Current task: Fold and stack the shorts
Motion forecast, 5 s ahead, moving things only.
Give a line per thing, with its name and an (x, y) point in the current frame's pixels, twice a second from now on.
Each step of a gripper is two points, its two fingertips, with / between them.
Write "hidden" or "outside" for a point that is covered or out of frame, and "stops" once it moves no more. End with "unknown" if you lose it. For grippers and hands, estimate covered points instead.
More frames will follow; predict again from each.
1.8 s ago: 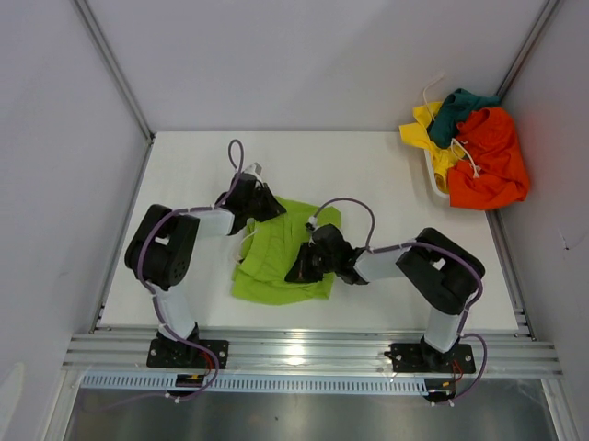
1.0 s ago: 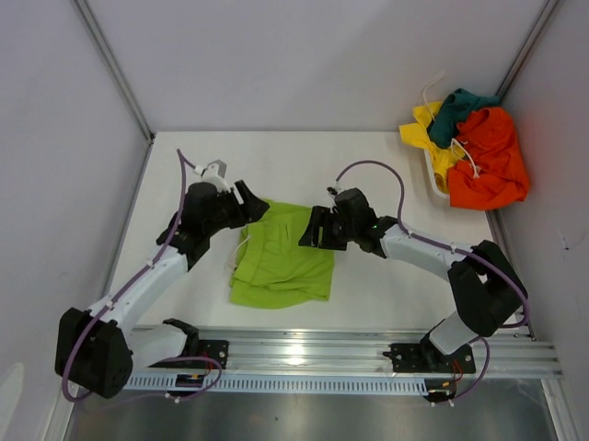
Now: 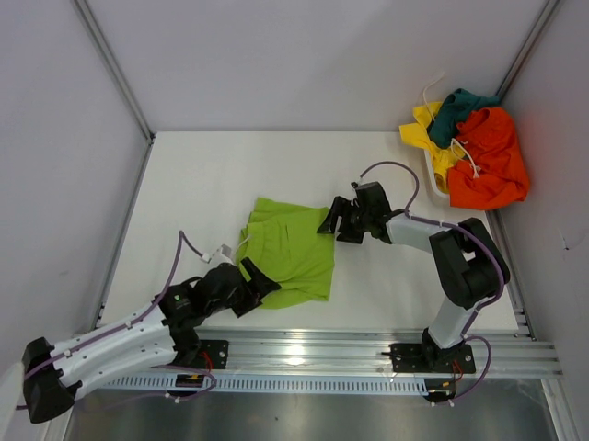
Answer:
lime green shorts: (285, 255) (285, 255) (285, 255) (285, 244) (262, 217) (231, 187) (206, 165) (195, 160) (194, 162) (200, 167) (205, 171)
robot's left gripper: (261, 301)/(279, 287) (263, 300)/(281, 281) (266, 301)/(284, 279) (270, 277)/(270, 277) (253, 248)/(253, 248) (218, 212)/(218, 212) (195, 186)/(195, 186) (179, 187)/(179, 187) (179, 187)/(179, 187) (188, 187)/(188, 187) (197, 201)/(197, 201)
robot's right gripper: (319, 231)/(336, 237) (320, 228)/(337, 235) (323, 219)/(340, 225) (334, 216)/(351, 222) (338, 223)/(355, 230) (339, 226)/(356, 232) (334, 214)/(351, 220) (334, 215)/(351, 221) (333, 215)/(351, 221) stops

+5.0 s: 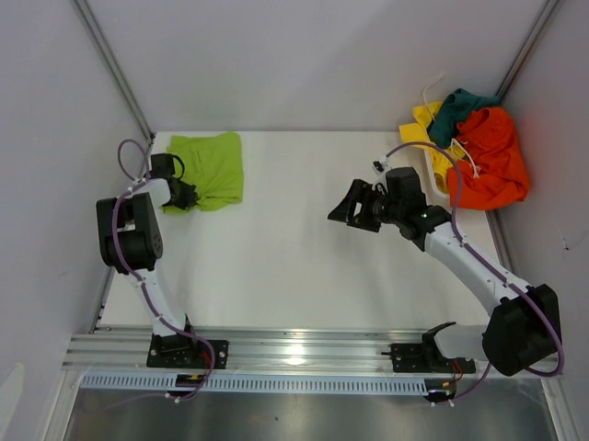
lime green shorts: (205, 172) (206, 160) stops
orange shorts: (488, 162) (488, 162) (488, 162) (488, 162) (488, 162) (488, 162) (487, 158) (476, 140) (430, 171) (375, 217) (340, 254)
robot's left gripper: (197, 201)/(197, 201) (196, 184)/(196, 184) (187, 202)/(201, 179) (193, 203)/(207, 179) (221, 203)/(235, 187) (231, 229)/(247, 218) (230, 237)/(247, 227) (228, 238)/(246, 228) (222, 227)/(241, 217) (214, 221)/(234, 212) (222, 225)/(242, 219)
robot's right gripper: (329, 216)/(346, 222) (327, 217)/(344, 222) (335, 202)/(353, 208) (431, 151)/(449, 175) (471, 139)/(488, 167) (479, 105)/(493, 133) (475, 126)/(475, 126) (491, 51)/(491, 51) (488, 69)/(488, 69) (343, 188)/(343, 188) (333, 251)/(333, 251)

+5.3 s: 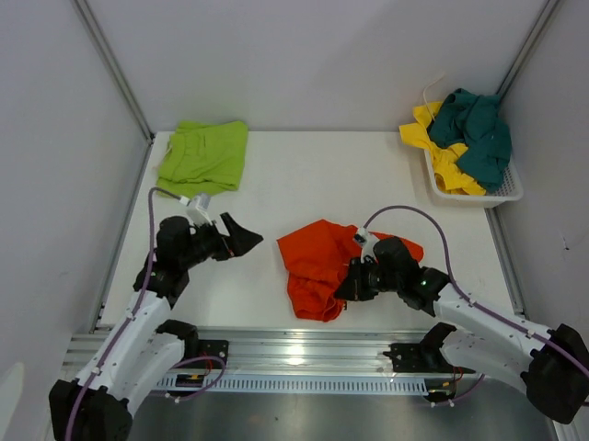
orange shorts: (337, 263) (337, 263) (337, 263) (338, 263) (343, 266) (344, 266) (350, 263) (355, 259) (361, 255) (343, 224) (331, 224)
robot's left gripper: (241, 241)/(261, 237) (274, 267)/(294, 271) (276, 269)/(297, 272) (267, 259)/(290, 261) (278, 246)/(300, 244) (275, 239)/(294, 246) (274, 246)/(293, 262) (297, 233)/(316, 252) (322, 231)/(332, 241) (310, 191)/(310, 191) (274, 173)/(274, 173)
robot's right gripper: (335, 294)/(335, 294) (322, 288)/(336, 282) (312, 284)/(327, 274) (320, 273)/(320, 273) (347, 269)/(347, 269) (355, 264)/(355, 264) (360, 239)/(360, 239) (353, 242)/(353, 242) (355, 226)/(355, 226) (370, 189)/(370, 189) (388, 175)/(388, 175)

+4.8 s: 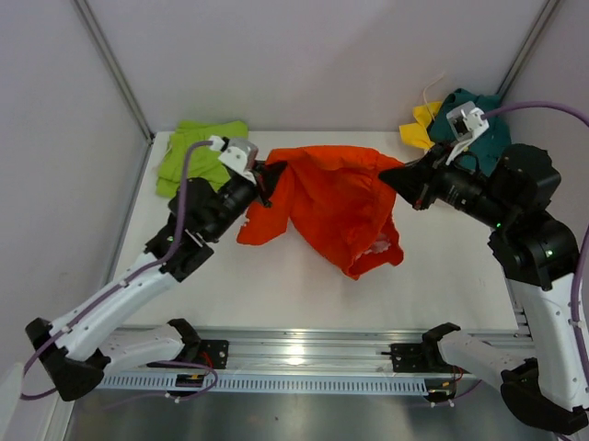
orange shorts: (326, 204) (336, 244) (339, 242) (341, 239) (344, 236) (344, 236) (344, 236) (344, 236) (340, 229) (335, 221) (330, 217)
robot's left gripper: (286, 162)/(286, 162) (289, 211)/(289, 211) (292, 260)/(298, 265) (271, 245)/(294, 261) (262, 257)/(283, 267) (274, 278)/(293, 289) (274, 280)/(290, 286) (277, 281)/(294, 288) (290, 287)/(290, 288) (286, 266)/(286, 266) (244, 199)/(244, 199)
robot's right gripper: (382, 172)/(382, 172) (389, 184)/(389, 184) (396, 184)/(396, 184) (394, 174)/(394, 174) (394, 170)/(394, 170) (393, 171)/(393, 171) (392, 172)/(392, 172) (392, 172)/(392, 172) (391, 172)/(391, 172) (392, 172)/(392, 172) (409, 157)/(409, 157)

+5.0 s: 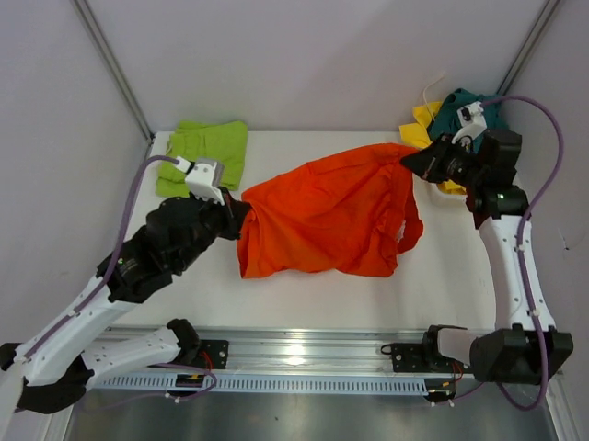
orange shorts: (331, 214) (315, 251) (299, 289) (324, 279) (335, 246) (339, 222) (342, 215) stops
robot's left gripper: (249, 204)/(249, 204) (145, 184)/(145, 184) (79, 176)/(79, 176) (238, 176)/(238, 176) (257, 169)/(257, 169) (266, 123)/(276, 120) (248, 152)/(275, 145) (250, 234)/(277, 230) (250, 253)/(276, 249) (268, 259)/(292, 257) (280, 263)/(301, 260)
robot's right gripper: (404, 160)/(404, 160) (431, 172)/(431, 172) (442, 217)/(442, 217) (401, 205)/(401, 205) (394, 178)/(394, 178) (411, 148)/(418, 153) (405, 148)/(425, 155) (379, 204)/(399, 205) (382, 216)/(403, 215) (397, 221)/(397, 221) (404, 221)/(406, 221)

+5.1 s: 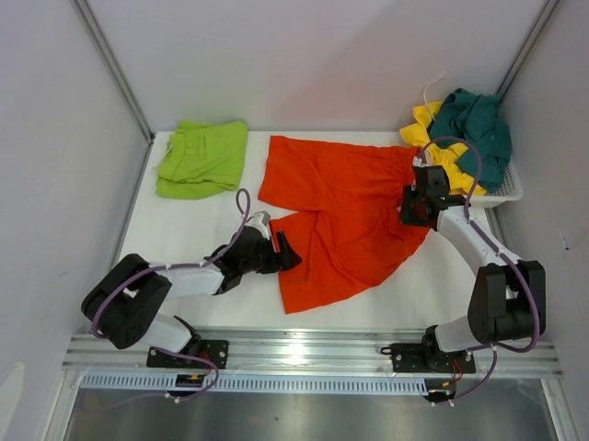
orange shorts: (342, 215) (342, 215) (342, 216) (341, 218) (337, 221) stops
robot's left gripper: (281, 263)/(301, 260) (287, 267)/(291, 266) (288, 266)/(288, 266) (266, 251)/(266, 251) (254, 240)/(254, 240) (251, 240)/(251, 240) (235, 242)/(257, 236) (232, 250)/(255, 241) (242, 276)/(264, 263) (240, 289)/(261, 273) (235, 299)/(256, 281)
robot's right gripper: (401, 220)/(409, 221) (391, 215)/(409, 216) (386, 215)/(400, 214) (411, 229)/(411, 229) (414, 252)/(415, 252) (419, 265)/(424, 267) (412, 246)/(441, 262) (408, 253)/(425, 273) (405, 269)/(415, 288) (413, 278)/(413, 278) (410, 278)/(410, 278)

